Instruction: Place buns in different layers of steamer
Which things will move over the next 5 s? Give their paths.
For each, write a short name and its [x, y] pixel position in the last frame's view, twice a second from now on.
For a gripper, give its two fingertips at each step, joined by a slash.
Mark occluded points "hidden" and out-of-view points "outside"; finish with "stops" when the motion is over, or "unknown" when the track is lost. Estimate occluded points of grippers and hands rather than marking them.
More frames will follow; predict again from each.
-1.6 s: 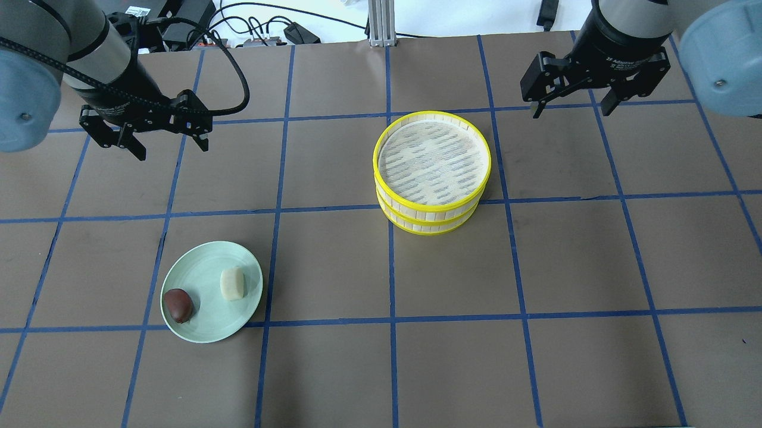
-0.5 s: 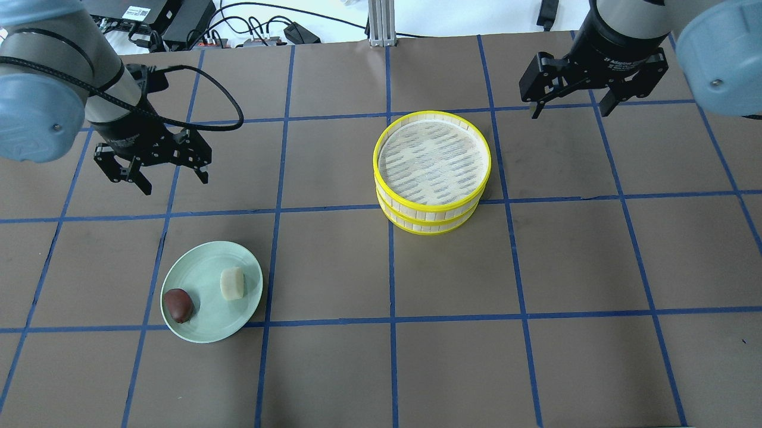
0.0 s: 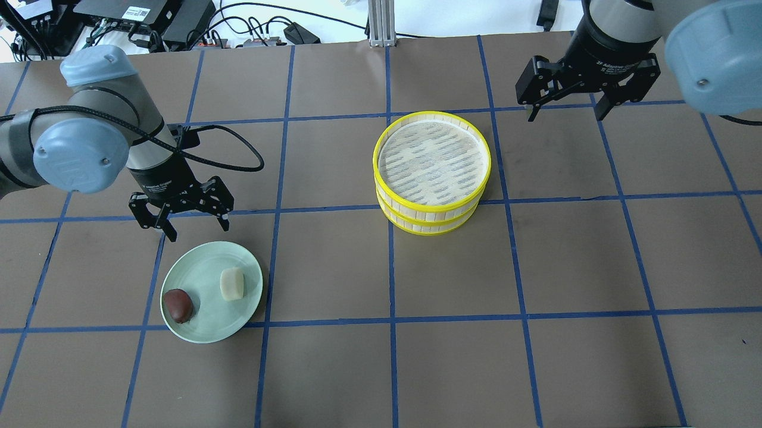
white bun: [232, 283] [232, 283] [232, 283] [232, 283] [232, 283] [232, 283] [232, 283] [232, 283] [232, 283] [229, 283] [212, 242]
robot's left gripper: [177, 237]/[225, 227] [189, 250]/[235, 241] [196, 260]/[241, 250] [200, 266]/[244, 257] [204, 276]/[246, 268] [203, 282]/[242, 276] [204, 283]/[244, 276] [207, 283]/[244, 277] [215, 285]/[248, 278] [222, 283]/[239, 280] [211, 242]/[219, 240]
robot's right gripper: [532, 115]/[595, 115] [524, 117]/[586, 117] [520, 120]/[581, 120] [519, 121]/[581, 121] [518, 123]/[579, 123] [516, 123]/[577, 123] [516, 122]/[576, 123] [516, 123]/[576, 123] [515, 123]/[576, 124] [515, 124]/[576, 124] [505, 121]/[561, 121]

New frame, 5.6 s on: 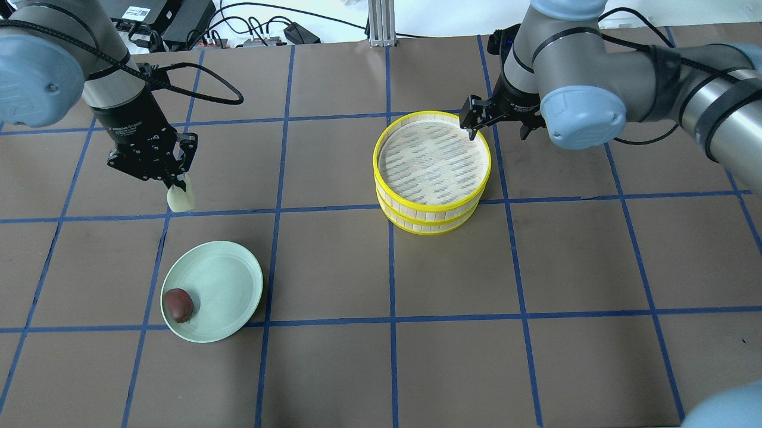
white bun: [180, 196] [182, 195] [183, 193] [185, 193] [184, 191] [195, 180] [239, 165] [305, 161] [370, 156] [397, 155] [403, 157]
yellow-rimmed steamer layer: [432, 165] [432, 165] [432, 165] [430, 164] [431, 160] [449, 153] [491, 142] [545, 146] [600, 149] [616, 151] [616, 152]
robot's left gripper: [178, 193]/[183, 191] [181, 185]/[186, 184] [183, 187]/[187, 186] [182, 188]/[187, 187] [182, 187]/[186, 186] [185, 180]/[189, 179] [235, 156]/[239, 155] [305, 140]/[309, 139] [375, 146]/[379, 145] [398, 153]/[402, 152] [403, 159]/[413, 156]
robot's right gripper: [475, 134]/[522, 135] [467, 153]/[510, 154] [466, 157]/[506, 158] [473, 159]/[491, 160] [483, 159]/[487, 159] [495, 148]/[499, 148] [554, 131]/[559, 131] [646, 131]/[651, 130] [672, 134]/[676, 133] stops

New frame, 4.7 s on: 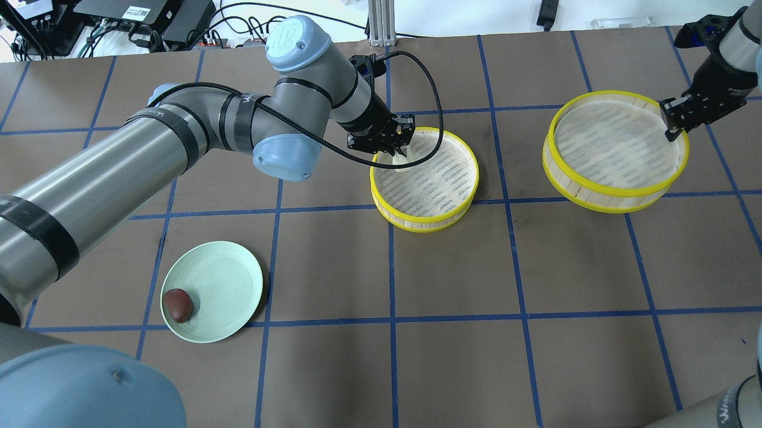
white bun: [400, 156] [405, 158] [425, 166] [452, 175] [454, 174] hidden hidden hidden hidden hidden hidden
yellow-rimmed steamer layer: [616, 151] [616, 152] [616, 152] [616, 151] [603, 144] [537, 134] [476, 134] [446, 141] [428, 148] [426, 153] [426, 157]
robot's left gripper: [399, 155]/[404, 153] [402, 162]/[424, 155] [398, 164]/[433, 152] [398, 155]/[439, 139] [328, 156]/[373, 145] [227, 169]/[274, 158] [167, 201]/[217, 187] [165, 249]/[212, 230] [161, 272]/[208, 253] [158, 286]/[201, 269] [160, 300]/[201, 283]
robot's right gripper: [670, 136]/[675, 136] [670, 137]/[675, 136] [670, 137]/[674, 137] [670, 137]/[674, 136] [665, 134]/[670, 133] [600, 126]/[605, 126] [513, 131]/[517, 132] [490, 142]/[494, 142] [484, 150]/[489, 151] [482, 157]/[487, 158] [482, 160]/[487, 160]

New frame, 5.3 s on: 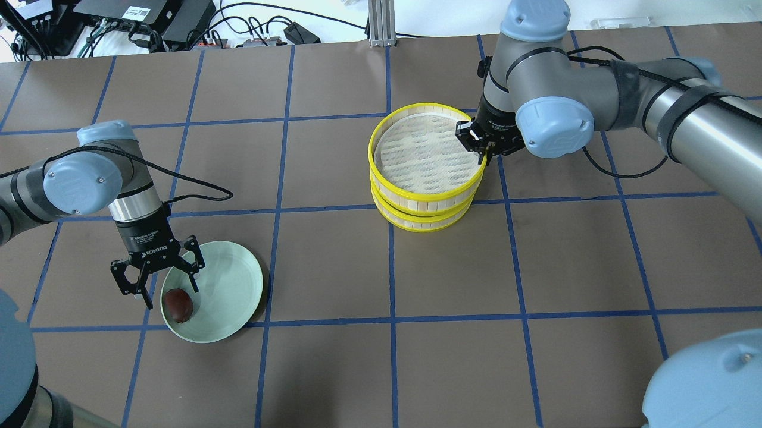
brown bun: [179, 304] [179, 304] [179, 304] [179, 304] [179, 302] [188, 287] [202, 249] [216, 197] [266, 142] [332, 114] [384, 114]
robot's left gripper: [153, 307]/[195, 291] [156, 308]/[194, 294] [159, 304]/[194, 291] [163, 299]/[193, 288] [167, 297]/[190, 288] [180, 285]/[189, 281] [191, 248]/[194, 247] [202, 189]/[206, 188] [261, 131]/[264, 129] [325, 96]/[327, 93] [378, 104]/[381, 102]
robot's right gripper: [482, 160]/[486, 161] [482, 161]/[486, 162] [479, 161]/[488, 162] [473, 152]/[498, 155] [481, 123]/[524, 128] [543, 99]/[601, 100] [573, 97]/[638, 96] stops

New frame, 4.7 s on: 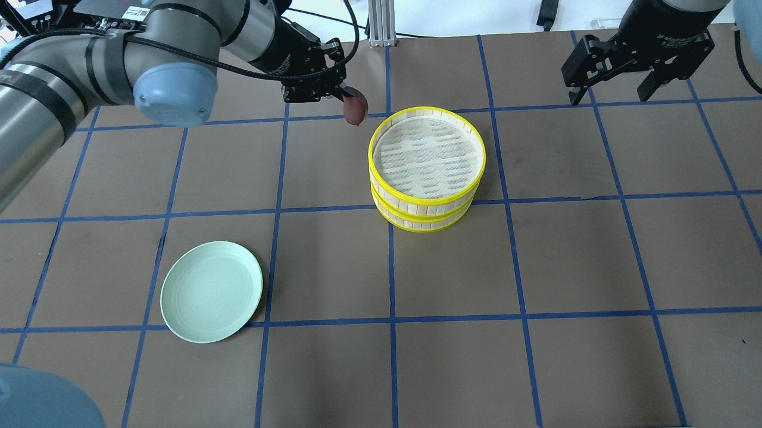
brown bun: [355, 108] [400, 117] [408, 141] [424, 150] [434, 145] stops
robot's left gripper: [348, 98]/[351, 95] [392, 109]/[394, 107] [411, 119]/[415, 115] [403, 132]/[425, 108] [372, 125]/[407, 92] [285, 117]/[327, 92] [182, 127]/[233, 112] [144, 142]/[202, 136] [156, 156]/[213, 149] [173, 154]/[229, 146] [174, 154]/[229, 146]

